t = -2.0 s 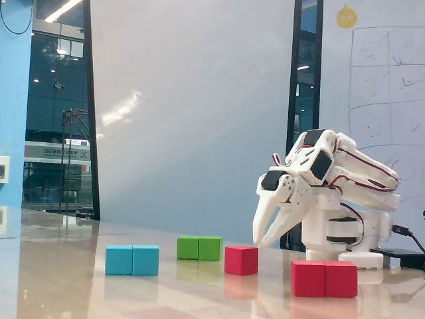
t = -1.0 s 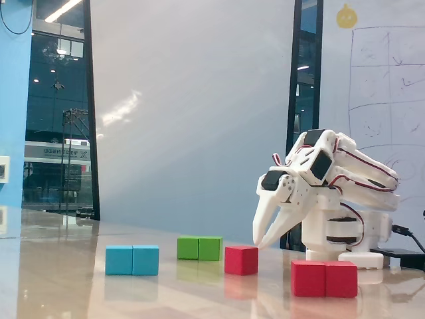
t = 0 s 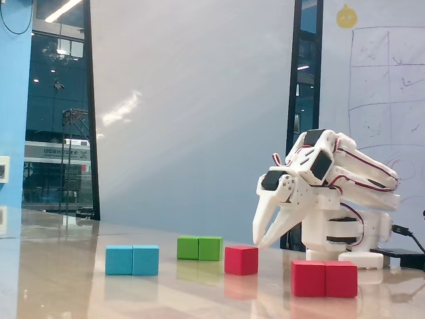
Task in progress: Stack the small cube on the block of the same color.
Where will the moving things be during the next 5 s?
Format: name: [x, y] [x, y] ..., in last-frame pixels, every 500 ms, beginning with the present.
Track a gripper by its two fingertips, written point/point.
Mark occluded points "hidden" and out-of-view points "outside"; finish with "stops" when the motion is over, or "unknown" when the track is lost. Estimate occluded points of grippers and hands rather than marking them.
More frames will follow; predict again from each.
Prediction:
gripper: [260, 247]/[260, 247] [259, 240]/[259, 240] [246, 180]/[246, 180] [229, 196]/[229, 196] [237, 225]/[237, 225] [249, 226]/[249, 226] [251, 226]/[247, 227] [258, 230]/[228, 236] [255, 249]/[223, 257] [257, 259]/[227, 267] [257, 260]/[242, 264]

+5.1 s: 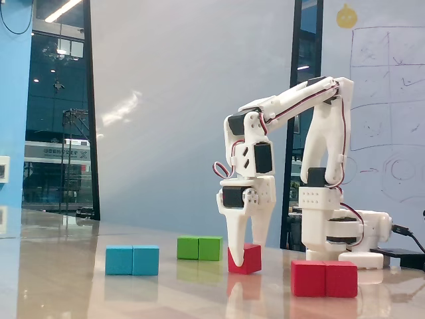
small red cube: [244, 259] [238, 258] [237, 256] [233, 250] [241, 233] [278, 196] [319, 173] [331, 201] [320, 231] [318, 244] [318, 246]
gripper: [257, 260]/[242, 264] [251, 260]/[235, 264] [249, 258]/[232, 261] [246, 255]/[230, 257] [240, 237]/[225, 235] [283, 210]/[279, 201] [338, 170]/[343, 158] [339, 213]/[345, 210] [325, 237]/[329, 238] [324, 248]/[327, 251] [324, 248]/[327, 251]

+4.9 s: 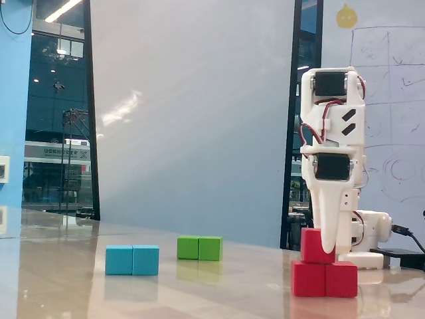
gripper: [324, 248]/[327, 251] [324, 247]/[331, 252] [324, 243]/[331, 246] [314, 226]/[318, 226] [240, 205]/[216, 196] [210, 204]/[185, 191] [244, 220]/[243, 220] [254, 236]/[254, 236] [254, 238]/[254, 238] [257, 242]/[257, 241] [257, 242]/[257, 241]

